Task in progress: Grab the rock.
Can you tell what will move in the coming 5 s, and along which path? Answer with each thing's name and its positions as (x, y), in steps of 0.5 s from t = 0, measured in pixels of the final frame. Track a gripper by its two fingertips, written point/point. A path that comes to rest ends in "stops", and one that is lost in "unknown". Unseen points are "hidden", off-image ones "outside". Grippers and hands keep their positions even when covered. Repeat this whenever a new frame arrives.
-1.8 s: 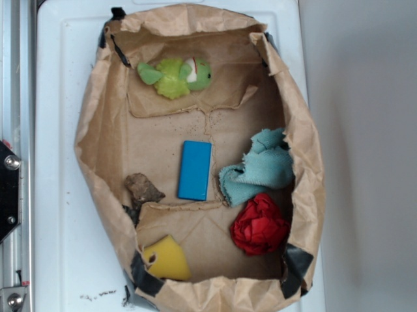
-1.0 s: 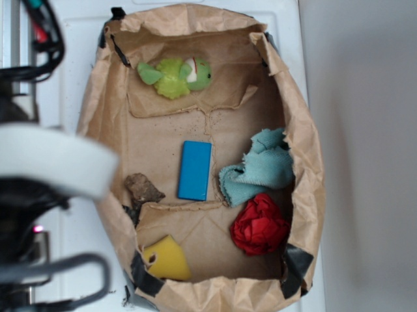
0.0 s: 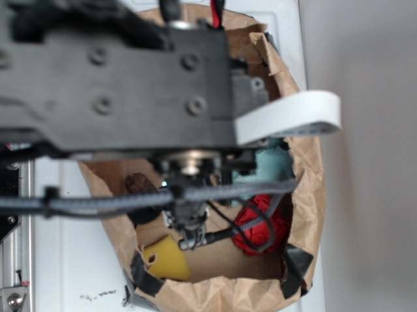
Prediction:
black robot gripper: (188, 207)/(188, 116) (152, 207)/(159, 116) (99, 205)/(106, 111) (96, 204)/(101, 110) (109, 199)/(113, 106) (146, 191)/(146, 102) (156, 198)/(152, 112) (129, 197)/(126, 110) (149, 188)/(142, 105) (178, 189)/(168, 109) (177, 200)/(170, 119)

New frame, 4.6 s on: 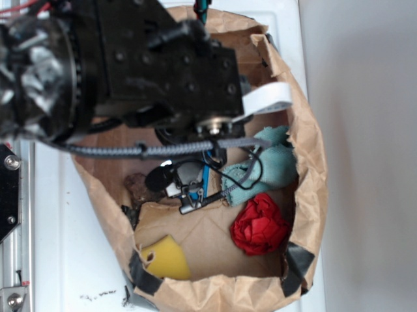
black robot gripper: (183, 190)/(173, 111) (175, 202)/(169, 121) (167, 214)/(164, 131) (159, 225)/(159, 141) (153, 231)/(154, 146) (150, 225)/(151, 157) (149, 216)/(151, 163) (149, 207)/(151, 170) (140, 211)/(142, 178) (139, 211)/(140, 177) (156, 209)/(156, 174)

